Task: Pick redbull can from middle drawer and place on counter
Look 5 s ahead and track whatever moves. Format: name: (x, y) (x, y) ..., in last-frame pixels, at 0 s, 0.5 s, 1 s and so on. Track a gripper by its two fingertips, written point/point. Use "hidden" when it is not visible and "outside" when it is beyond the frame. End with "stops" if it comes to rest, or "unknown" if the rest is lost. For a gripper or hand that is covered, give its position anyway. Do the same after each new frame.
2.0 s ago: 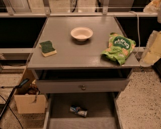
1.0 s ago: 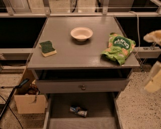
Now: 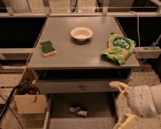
robot gripper: (110, 84)/(113, 128) (99, 86)/(102, 128) (94, 88)/(94, 128) (94, 90)/(91, 128) (96, 90)/(92, 128) (99, 90)/(93, 127) (96, 95)/(90, 128) (95, 97)/(88, 128) (94, 100)/(87, 128) (91, 102)/(84, 128) (89, 103)/(81, 128)

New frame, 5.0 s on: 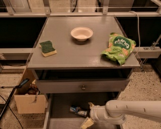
blue and silver Red Bull can: (78, 111) (78, 111) (78, 111) (78, 111) (78, 111) (78, 111) (77, 112) (77, 112) (79, 112) (82, 112) (87, 111)
robot gripper: (89, 103)/(81, 128) (86, 102)/(79, 126) (85, 102)/(77, 126) (85, 102)/(78, 124) (84, 104)/(78, 122) (81, 107)/(78, 118) (81, 108)/(78, 116) (80, 109)/(78, 116) (82, 108)/(80, 117) (86, 108)/(83, 118) (90, 108)/(88, 118)

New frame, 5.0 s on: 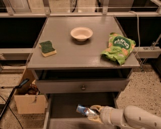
blue and silver Red Bull can: (87, 111) (91, 108) (93, 106) (93, 101) (91, 88) (79, 72) (70, 62) (70, 62) (71, 59) (71, 54) (71, 48)
robot gripper: (90, 108)/(88, 118) (95, 103)/(93, 115) (97, 101)/(95, 114) (97, 95)/(95, 109) (95, 81)/(93, 97) (84, 63)/(84, 80) (75, 52)/(75, 70) (75, 52)/(76, 69) (75, 51)/(77, 66) (74, 45)/(77, 60) (75, 40)/(77, 53)

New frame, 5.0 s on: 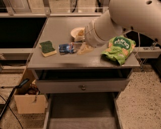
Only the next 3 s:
blue and silver Red Bull can: (71, 48) (71, 45) (70, 45) (71, 48) (73, 51) (74, 53) (74, 54)
robot gripper: (75, 40)/(77, 53) (75, 37)/(77, 50) (73, 38)/(75, 50) (75, 41)/(76, 53) (76, 45)/(78, 56) (77, 46)/(79, 58) (77, 45)/(79, 59)

